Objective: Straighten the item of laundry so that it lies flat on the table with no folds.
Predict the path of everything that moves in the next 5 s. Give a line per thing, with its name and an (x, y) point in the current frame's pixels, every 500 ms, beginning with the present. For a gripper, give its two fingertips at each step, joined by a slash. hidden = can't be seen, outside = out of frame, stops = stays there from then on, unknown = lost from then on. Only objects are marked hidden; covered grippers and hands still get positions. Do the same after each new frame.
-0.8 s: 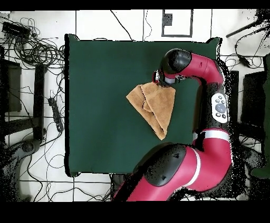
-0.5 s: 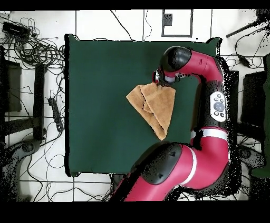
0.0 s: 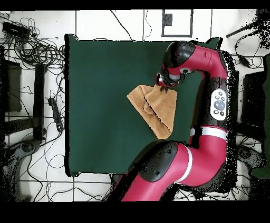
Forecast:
orange towel: (156, 107) (157, 107) (157, 107) (159, 106) (164, 106) (168, 105) (171, 104) (173, 103) (175, 102) stops
gripper: (164, 91)/(164, 91) (170, 91)/(170, 91) (173, 92)/(173, 92) (180, 92)/(180, 92) (189, 92)/(189, 92) (193, 88)/(193, 88) (194, 85)/(194, 85) (197, 85)/(197, 85) (199, 83)/(199, 83) (199, 82)/(199, 82) (196, 84)/(200, 80)

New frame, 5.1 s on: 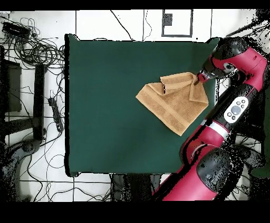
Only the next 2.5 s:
orange towel: (175, 101) (175, 101) (175, 101) (172, 101) (166, 105) (166, 105)
gripper: (195, 84)/(200, 80) (195, 84)/(200, 80) (195, 84)/(200, 80) (186, 83)/(190, 80) (174, 82)/(179, 80) (173, 83)/(178, 81)

